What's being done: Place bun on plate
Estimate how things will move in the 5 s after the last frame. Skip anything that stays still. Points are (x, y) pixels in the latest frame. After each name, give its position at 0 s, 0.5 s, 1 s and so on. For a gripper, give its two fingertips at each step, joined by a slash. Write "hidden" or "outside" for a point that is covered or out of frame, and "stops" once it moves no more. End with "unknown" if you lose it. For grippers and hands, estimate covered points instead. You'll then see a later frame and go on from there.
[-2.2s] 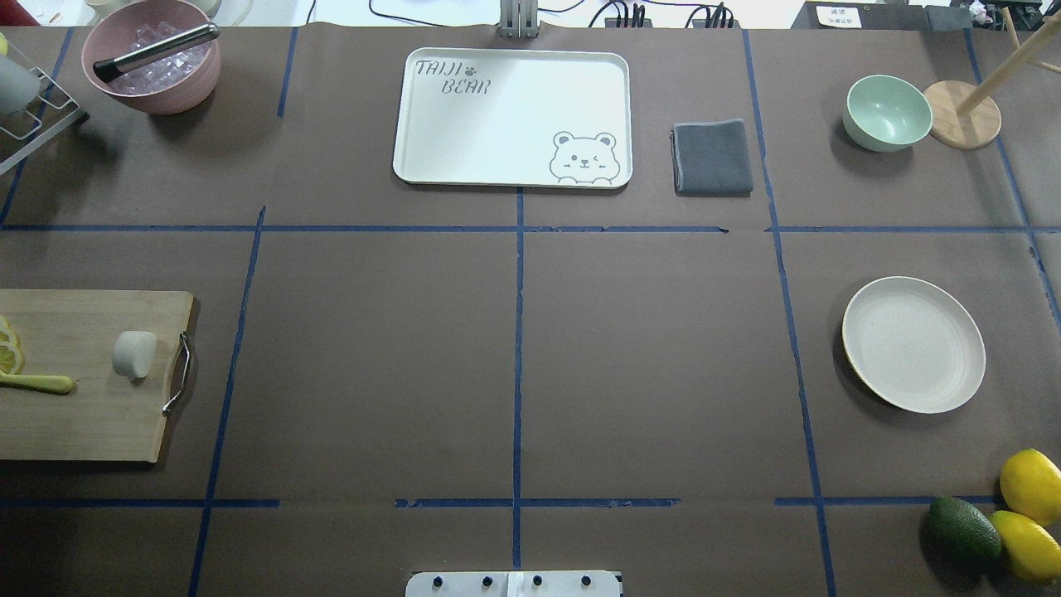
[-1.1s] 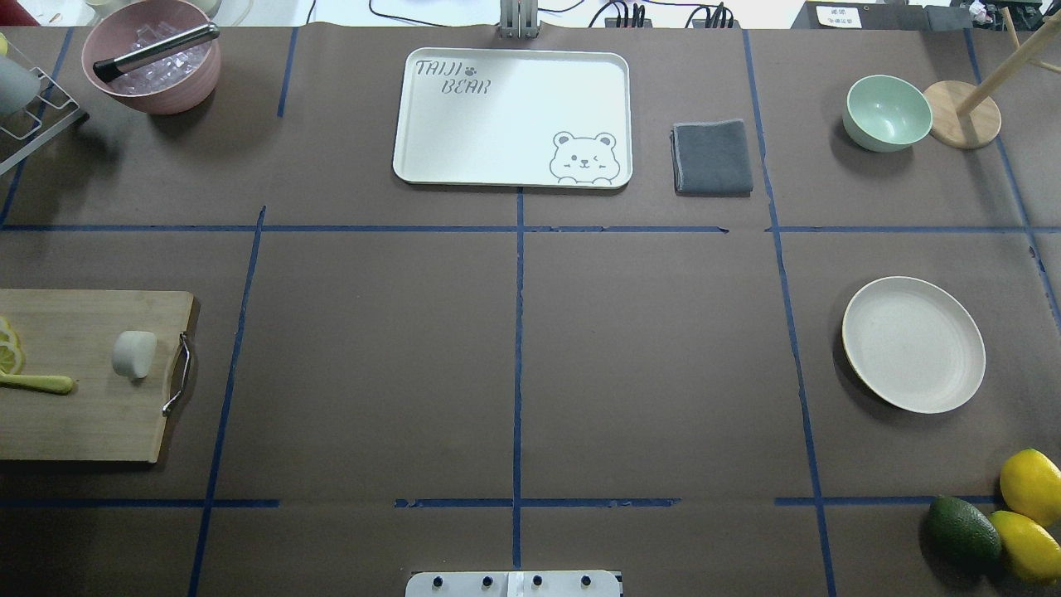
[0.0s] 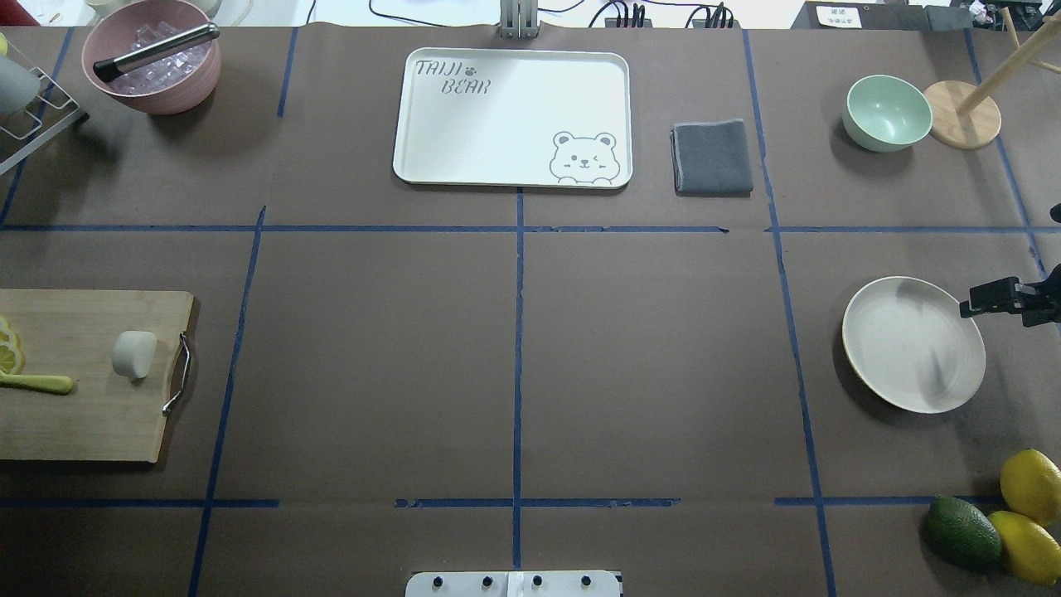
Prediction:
round white plate: (913, 345) (913, 345) (913, 345) (913, 345) (913, 345) (907, 346) (859, 329) (756, 282) (641, 305) (535, 334) (530, 347)
robot's right gripper: (964, 311)/(1022, 319) (954, 328)/(1013, 335) (955, 333)/(1013, 339) (953, 344)/(1010, 350) (961, 348)/(990, 351) (968, 346)/(972, 346) (947, 329)/(950, 330) (823, 293)/(825, 294) (685, 311)/(688, 312) (603, 346)/(606, 347) (596, 359)/(599, 360)

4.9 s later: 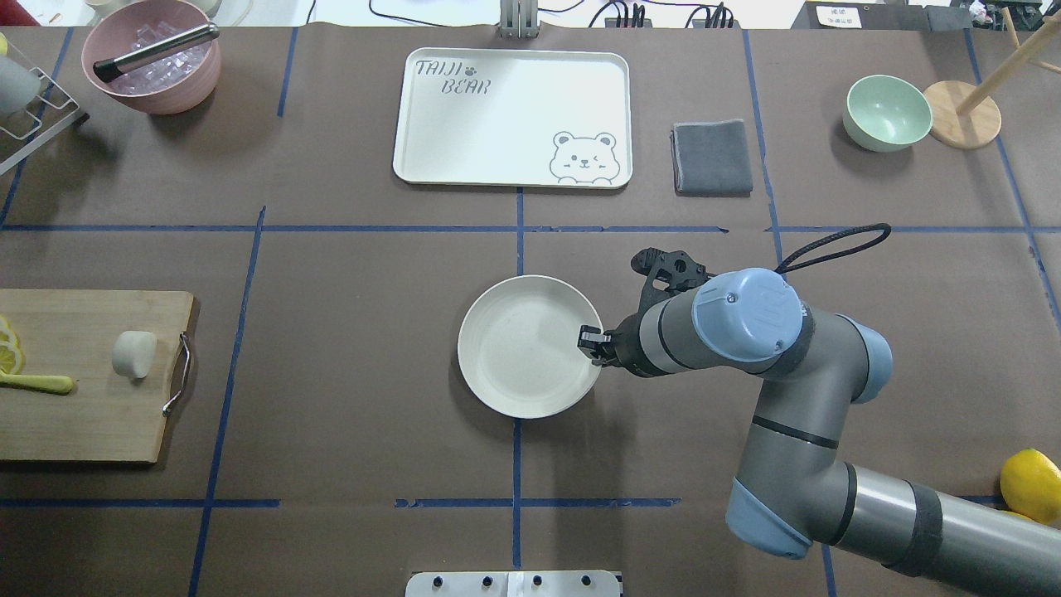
robot's left gripper: outside outside outside outside (26, 320)/(97, 316) (87, 352)/(151, 348) (95, 360)/(157, 356) (103, 361)/(159, 359) (117, 362)/(151, 360) (125, 361)/(145, 360) (126, 353)/(144, 352)
robot's right gripper: (596, 358)/(599, 358) (584, 357)/(610, 364) (585, 328)/(643, 346) (638, 289)/(705, 298) (722, 245)/(791, 245) (847, 215)/(916, 208) (926, 209)/(995, 200) (941, 211)/(1010, 203) (944, 210)/(1013, 202) (949, 209)/(1018, 202) (961, 207)/(1031, 202)

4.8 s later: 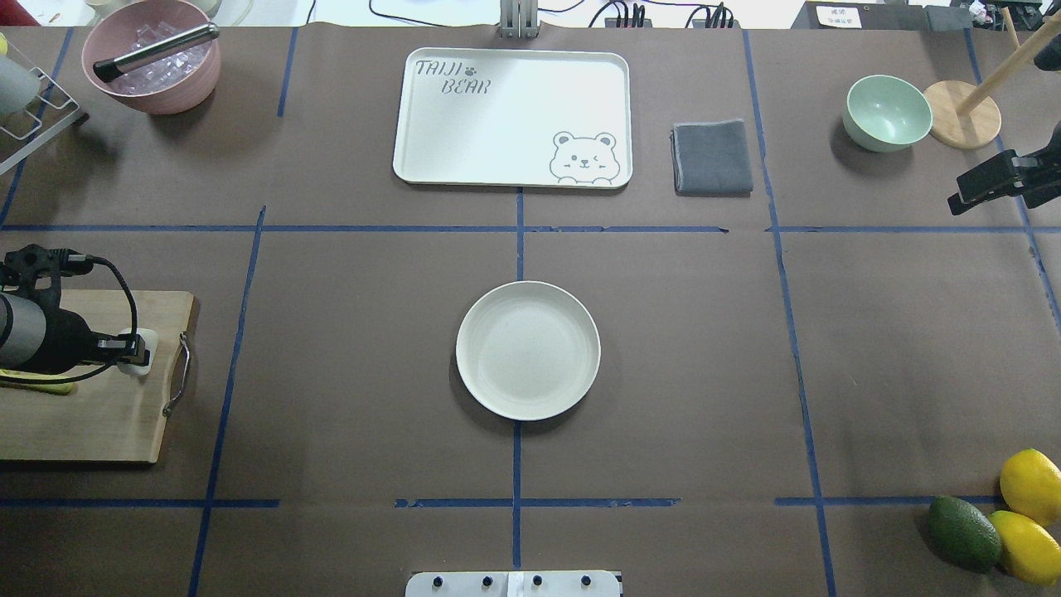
small white bun: (138, 352) (157, 326) (299, 319) (451, 317) (504, 333) hidden hidden hidden hidden (519, 355) (519, 355)
robot's left gripper: (126, 359)/(145, 358) (144, 335)/(163, 333) (288, 302)/(308, 300) (436, 320)/(456, 317) (497, 340)/(515, 337) (511, 350)/(529, 347) (507, 357)/(532, 354) (496, 360)/(541, 353) (469, 328)/(533, 319) (334, 267)/(404, 265) (151, 214)/(223, 221)
robot's right gripper: (954, 208)/(1023, 202) (971, 209)/(1041, 204) (1038, 219)/outside outside outside outside outside outside outside outside outside

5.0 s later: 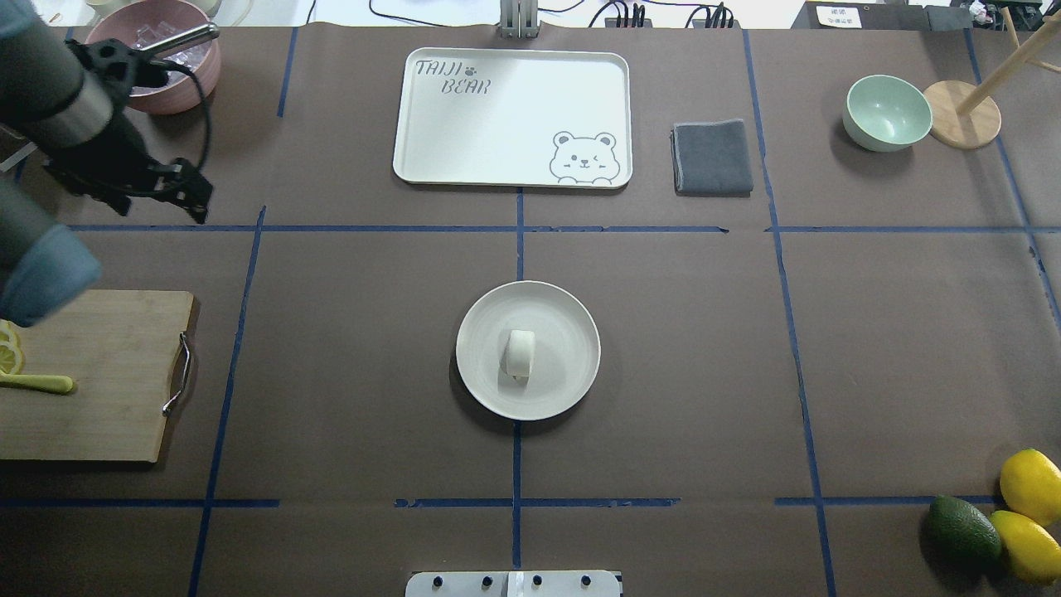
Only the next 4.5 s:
robot's left gripper: (132, 210)/(204, 218) outside outside outside outside stops

